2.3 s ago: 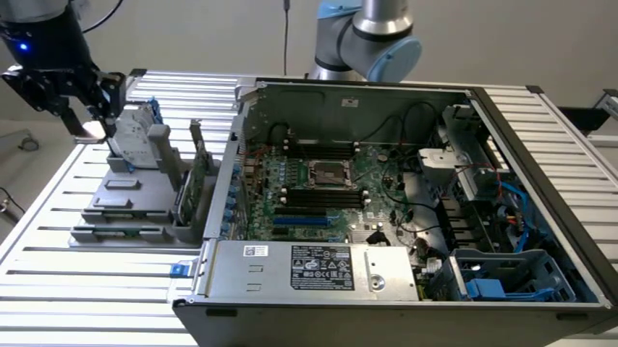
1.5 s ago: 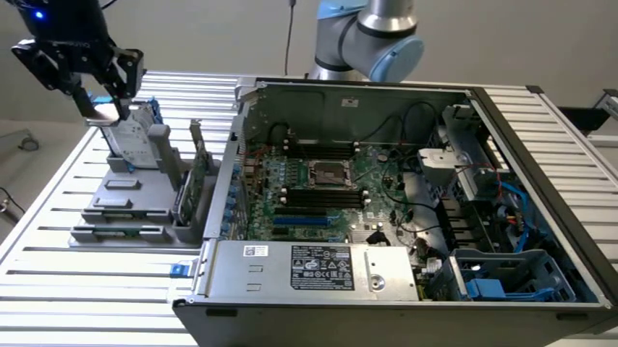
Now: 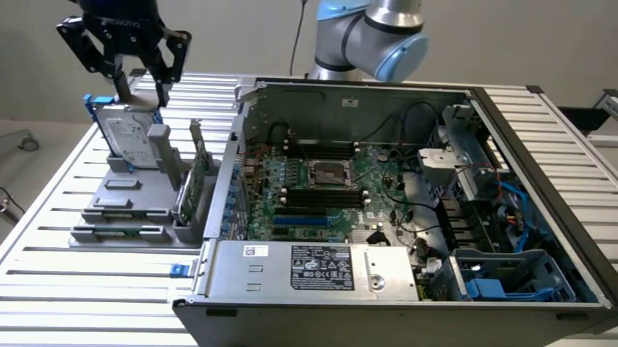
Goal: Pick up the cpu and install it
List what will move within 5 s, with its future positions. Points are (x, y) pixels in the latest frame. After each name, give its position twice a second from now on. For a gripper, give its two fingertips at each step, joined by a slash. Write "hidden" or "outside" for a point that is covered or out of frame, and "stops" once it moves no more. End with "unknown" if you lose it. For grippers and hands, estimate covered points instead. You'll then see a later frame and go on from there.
square silver CPU chip: (142, 100) (158, 99) (174, 98) (190, 98) (207, 97) (224, 97) (241, 97) (258, 97) (276, 97) (293, 99) (310, 101)
gripper: (163, 104)/(129, 100) (179, 102)/(145, 99) (194, 101)/(161, 97) (211, 100)/(177, 97) (227, 100)/(194, 96) (244, 100)/(210, 96) (260, 100)/(227, 97) (277, 101)/(244, 97) (294, 101)/(261, 97) (310, 102)/(278, 98) (327, 106)/(295, 102)

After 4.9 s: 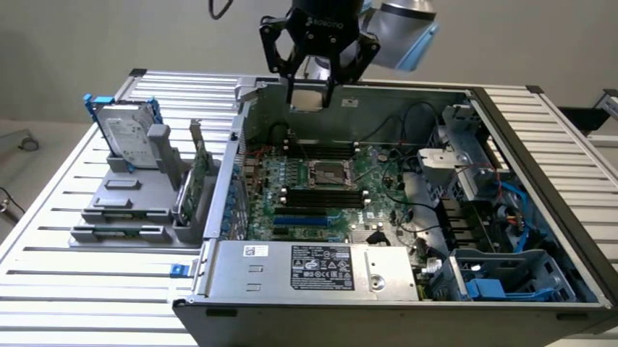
square silver CPU chip: (307, 100) (323, 104) (339, 108) stops
gripper: (323, 105)/(292, 101) (339, 109)/(308, 106) (353, 112)/(324, 109) stops

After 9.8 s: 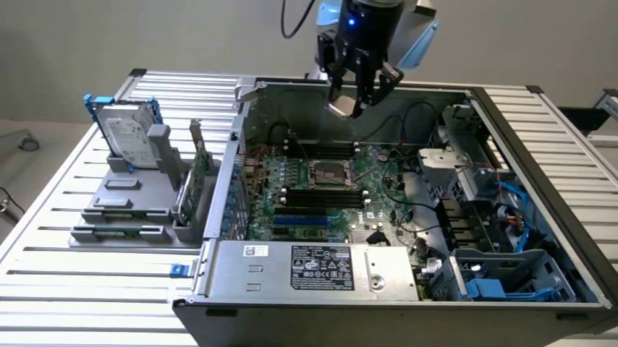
gripper: (355, 115)/(335, 100) (355, 115)/(337, 100) (355, 117)/(338, 101) (355, 118)/(340, 101) (355, 119)/(342, 102) (355, 121)/(344, 103) (355, 122)/(346, 104) (354, 123)/(348, 105) (352, 124)/(347, 106) (345, 125)/(340, 106) (336, 125)/(332, 107)

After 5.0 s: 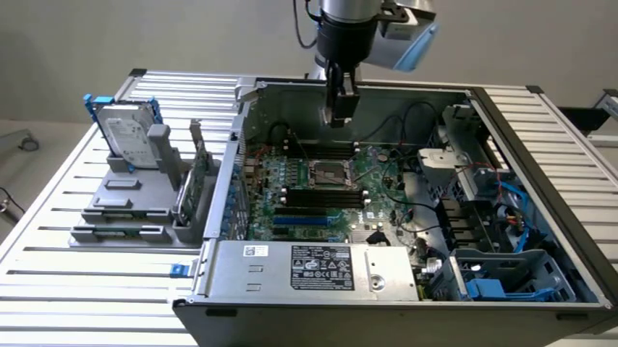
square silver CPU chip: (334, 115) (330, 117) (328, 120) (327, 125) (327, 129) (328, 134) (328, 139) (329, 144) (329, 148) (329, 152) (329, 156)
gripper: (336, 125)/(332, 107) (331, 127)/(328, 108) (329, 131)/(325, 112) (329, 136)/(326, 117) (328, 141)/(326, 122) (329, 145)/(327, 126) (329, 150)/(328, 131) (330, 154)/(328, 135) (329, 158)/(328, 139) (329, 162)/(328, 143) (329, 166)/(328, 147)

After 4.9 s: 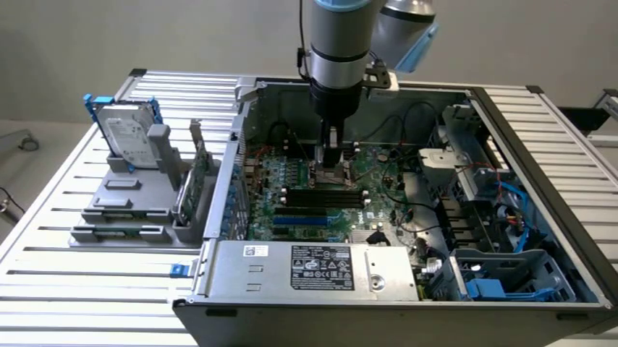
square silver CPU chip: (329, 155) (329, 159) (330, 162) (330, 164) stops
gripper: (329, 165)/(328, 146) (329, 169)/(329, 150) (330, 172)/(330, 154) (331, 175)/(330, 157) (331, 176)/(330, 158) (331, 177)/(330, 159) stops

